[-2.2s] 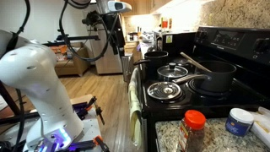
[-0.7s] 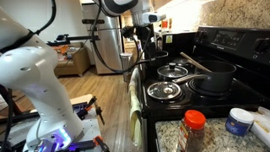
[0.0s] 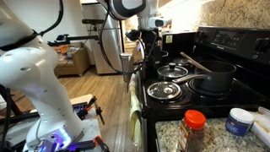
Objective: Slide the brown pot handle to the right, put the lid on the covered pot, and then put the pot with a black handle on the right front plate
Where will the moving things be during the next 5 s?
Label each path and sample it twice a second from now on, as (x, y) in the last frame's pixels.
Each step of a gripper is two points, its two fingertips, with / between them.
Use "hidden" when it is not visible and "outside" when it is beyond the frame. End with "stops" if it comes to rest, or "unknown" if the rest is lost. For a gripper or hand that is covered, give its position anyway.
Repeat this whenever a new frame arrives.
gripper: (157, 68)/(151, 62) (168, 72)/(159, 67) (172, 74)/(162, 70) (178, 75)/(166, 71) (189, 80)/(174, 74) (191, 83)/(176, 77) (188, 83)/(181, 81) (199, 86)/(192, 84) (210, 88)/(203, 87) (215, 92)/(207, 91) (219, 96)/(211, 94)

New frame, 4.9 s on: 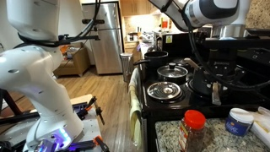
gripper: (219, 96)/(212, 95) (218, 93)/(211, 92) (218, 92)/(211, 91) (224, 90)/(204, 88) (233, 91)/(205, 88) (235, 83)/(204, 81) (196, 71)/(173, 67) (169, 69)/(158, 63) (167, 73)/(159, 66) (164, 78)/(160, 71) (160, 84)/(158, 78)

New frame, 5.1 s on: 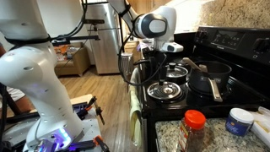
glass lid with silver knob: (164, 90) (163, 90) (163, 89) (164, 82) (169, 73) (171, 70) (177, 64) (174, 60) (172, 59) (176, 62) (177, 64)
gripper: (160, 85)/(158, 79) (163, 86)/(161, 83) (162, 86)/(162, 85) (164, 80)/(162, 79) (167, 69)/(165, 68) (170, 67)/(168, 67) (177, 60)/(175, 60) (176, 56)/(173, 57) (172, 55)/(170, 56) (177, 59)/(174, 59) (179, 61)/(177, 61)

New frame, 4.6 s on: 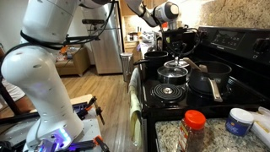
gripper: (179, 60)/(176, 60) (179, 61)/(176, 61) (175, 62)/(173, 62) (176, 62)/(172, 62) (182, 60)/(171, 60) (188, 44)/(174, 47) (184, 41)/(170, 45) (180, 43)/(166, 47) (165, 46)/(154, 48) (161, 46)/(150, 49) (159, 48)/(148, 50)

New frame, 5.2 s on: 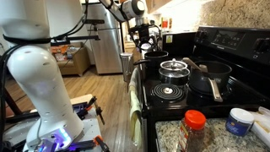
gripper: (153, 51)/(142, 53) (137, 58)/(127, 58) (139, 60)/(130, 60) (142, 64)/(133, 63) (144, 66)/(135, 65) (145, 64)/(137, 64) (143, 66)/(140, 65) (141, 68)/(141, 68) (143, 66)/(139, 66) (146, 61)/(138, 60) (148, 62)/(139, 61)

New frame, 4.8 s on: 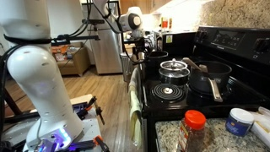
gripper: (147, 60)/(138, 60) (148, 63)/(139, 62) (147, 62)/(141, 62) (146, 62)/(143, 62) (146, 62)/(143, 62) (148, 61)/(141, 60) (150, 60)/(141, 59) (151, 62)/(142, 61) (152, 63)/(144, 62) (150, 64)/(147, 64) (150, 64)/(147, 64)

